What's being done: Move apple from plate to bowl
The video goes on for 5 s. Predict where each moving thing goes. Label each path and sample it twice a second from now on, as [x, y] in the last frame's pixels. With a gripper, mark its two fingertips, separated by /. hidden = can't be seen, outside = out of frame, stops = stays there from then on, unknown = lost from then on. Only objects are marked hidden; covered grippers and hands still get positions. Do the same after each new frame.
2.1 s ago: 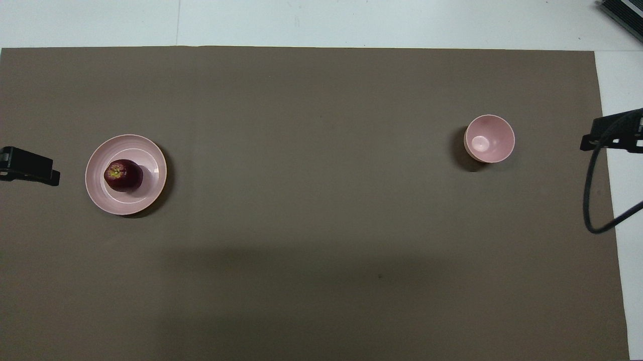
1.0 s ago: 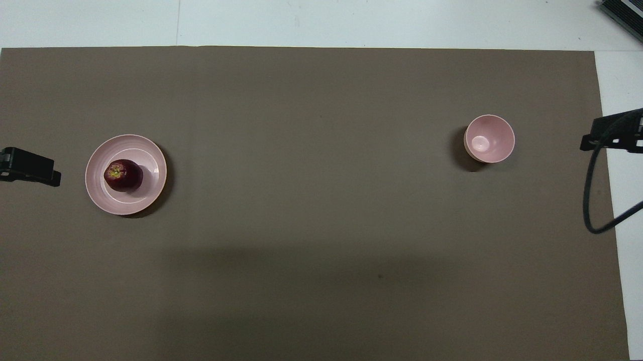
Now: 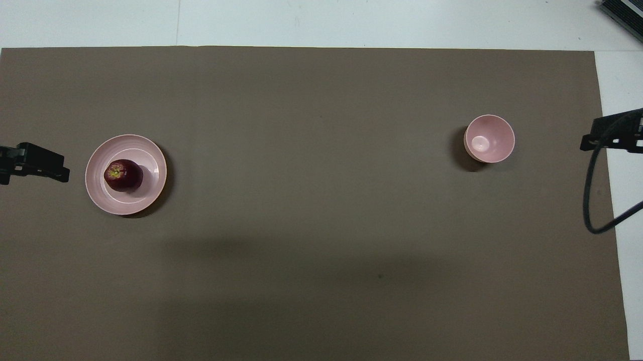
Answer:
dark red apple: [123, 175] [123, 175] [123, 175] [123, 175] [122, 175] [120, 173] [120, 167] [132, 157] [160, 158] [206, 159] [236, 160]
robot's left gripper: [62, 175]/[6, 178] [99, 174]/[53, 177] [121, 175]/[82, 177] [138, 172]/[101, 174] [137, 175]/[108, 176] [135, 169]/[105, 172] [143, 154]/[112, 159] [151, 147]/[121, 162] [184, 145]/[158, 167] [232, 144]/[212, 172] [284, 143]/[270, 178]
robot's right gripper: outside/[586, 144] outside/[586, 144] outside/[586, 144] outside/[586, 144] outside/[585, 144] [640, 161]/[582, 142] [615, 160]/[562, 140] [563, 153]/[521, 131] [483, 154]/[451, 129] [421, 157]/[398, 131] [365, 167]/[344, 146]

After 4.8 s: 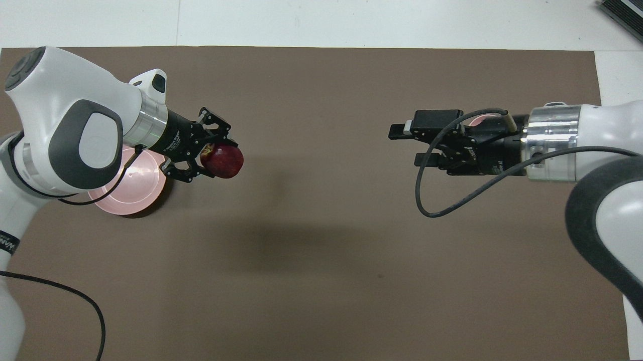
dark red apple: [221, 159] [261, 162] [302, 169] [329, 180] [331, 181] [331, 182] [332, 182] [340, 180] [384, 171] [448, 171] [493, 157]
robot's left gripper: [263, 143]/[246, 174] [303, 147]/[292, 186] [325, 158]/[316, 199] [336, 158]/[329, 200] [336, 158]/[329, 200] [334, 157]/[327, 199] [334, 153]/[327, 204] [330, 151]/[323, 202] [308, 169]/[292, 211] [277, 175]/[249, 205] [236, 158]/[200, 176]
robot's right gripper: [387, 161]/[366, 138] [345, 168]/[324, 149] [340, 161]/[324, 147] [333, 165]/[320, 148] [333, 170]/[320, 154] [330, 177]/[316, 164] [326, 180]/[312, 167] [341, 176]/[326, 165] [399, 165]/[380, 156] [491, 168]/[462, 165] [530, 146]/[495, 147]

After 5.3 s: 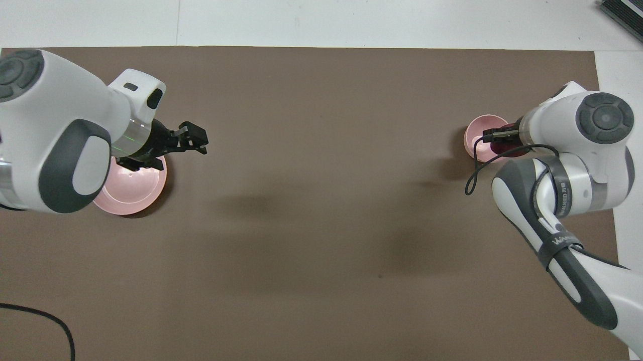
dark red apple: [508, 141] [496, 141] stops
robot's left gripper: [204, 149]/[165, 165] [143, 148]/[95, 159] [116, 153]/[63, 161] [82, 151]/[30, 164] [66, 149]/[13, 164] [64, 157]/[6, 166] [52, 164]/outside stops
robot's right gripper: [528, 137]/[493, 139] [513, 138]/[479, 139] [516, 134]/[482, 135] [518, 137]/[484, 137] [515, 137]/[479, 135] [524, 116]/[487, 110] [577, 134]/[531, 122] [633, 158]/[576, 144] [636, 149]/[579, 134] stops

